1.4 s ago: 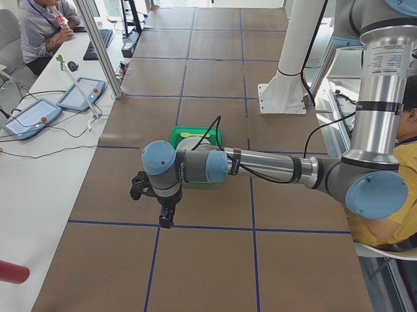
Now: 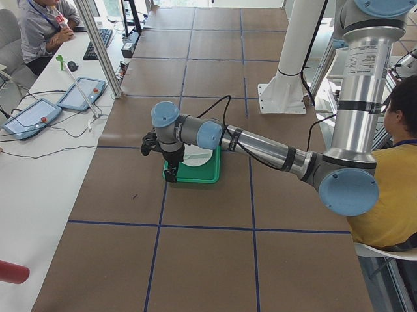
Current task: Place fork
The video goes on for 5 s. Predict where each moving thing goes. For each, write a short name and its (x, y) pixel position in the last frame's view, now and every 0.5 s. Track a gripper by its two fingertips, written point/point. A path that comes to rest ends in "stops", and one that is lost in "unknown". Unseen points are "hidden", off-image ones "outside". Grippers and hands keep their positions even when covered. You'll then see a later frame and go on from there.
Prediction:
pale green plastic fork: (195, 156) (195, 156) (195, 156) (195, 156) (195, 156) (194, 157) (192, 161) (190, 165) (190, 169) (190, 172) (191, 174)
black robot gripper: (170, 182)/(172, 177) (178, 175)/(179, 171) (186, 169)/(187, 164) (194, 162)/(194, 157) (195, 159)/(195, 155) (195, 158)/(195, 156) (192, 163)/(192, 160) (190, 167)/(190, 164) (190, 170)/(190, 168) (190, 174)/(190, 171) (189, 175)/(189, 172)

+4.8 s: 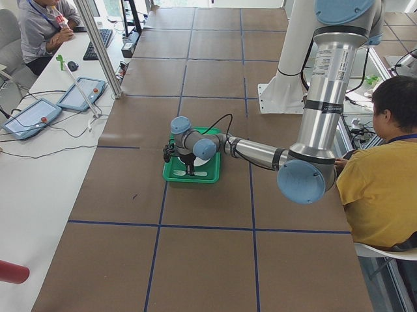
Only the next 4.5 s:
black robot gripper: (191, 175)/(191, 172) (186, 174)/(187, 171) (178, 176)/(180, 171) (164, 185)/(166, 180) (156, 208)/(159, 202) (157, 224)/(160, 218) (165, 234)/(168, 228) (174, 244)/(176, 238) (177, 245)/(179, 239) (180, 245)/(182, 239)

